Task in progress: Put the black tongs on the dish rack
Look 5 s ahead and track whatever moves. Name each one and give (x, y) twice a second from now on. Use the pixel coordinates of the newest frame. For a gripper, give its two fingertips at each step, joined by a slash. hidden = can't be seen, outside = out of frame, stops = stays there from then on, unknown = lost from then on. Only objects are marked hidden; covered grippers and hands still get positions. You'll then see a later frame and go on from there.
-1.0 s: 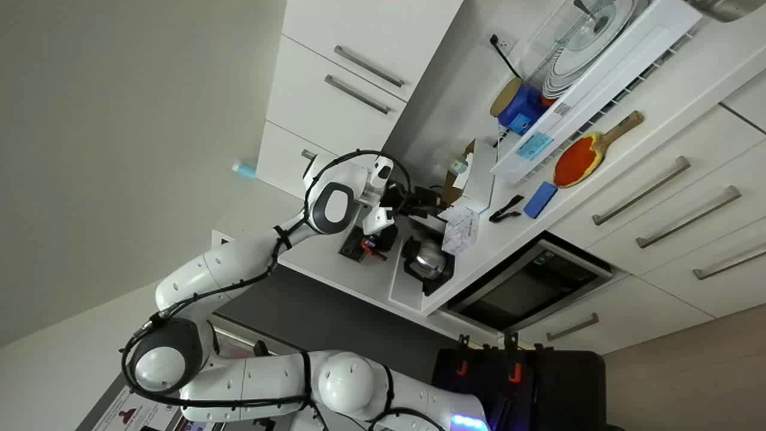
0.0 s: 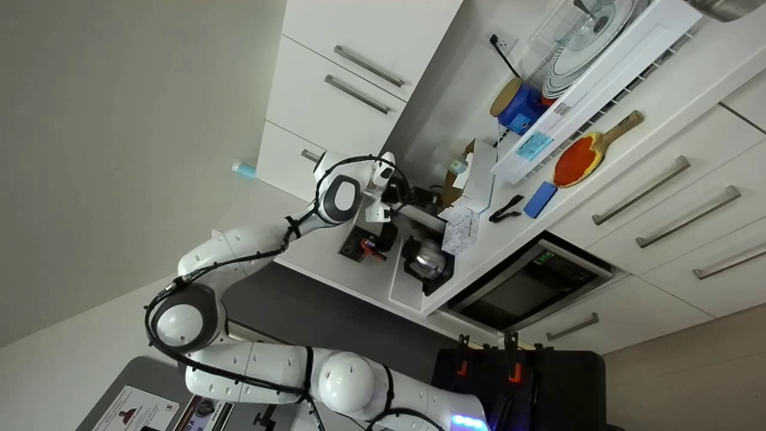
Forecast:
black tongs: (506, 210) (506, 210) (506, 210) (506, 210) (506, 210) (506, 210) (506, 209) (506, 207) (503, 205) (480, 183) (472, 151)
gripper: (442, 203)/(426, 205) (462, 198)/(452, 192) (486, 207)/(477, 199) (486, 206)/(477, 198) (485, 202)/(476, 195) (497, 205)/(488, 196) (505, 208)/(496, 200) (511, 208)/(504, 202) (504, 203)/(503, 203) (481, 185)/(480, 185) (469, 149)/(468, 148)

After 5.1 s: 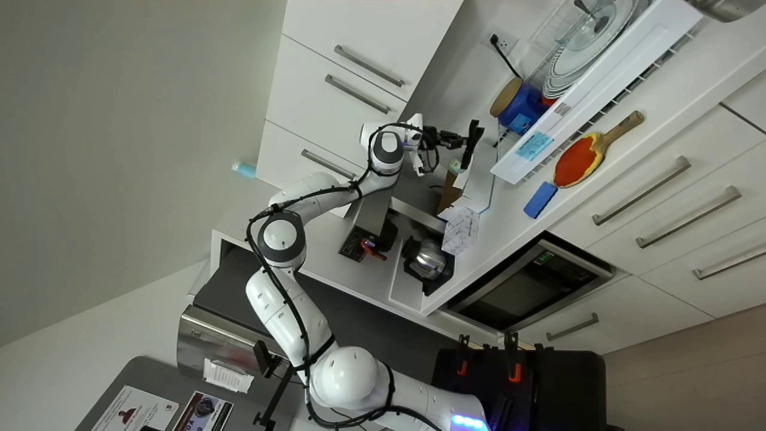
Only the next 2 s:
black tongs: (472, 142) (491, 125) (499, 124) (507, 131) hidden
gripper: (472, 141)/(471, 140) (492, 121)/(491, 120) (496, 117)/(494, 116) (497, 119)/(486, 112) (493, 120)/(479, 111)

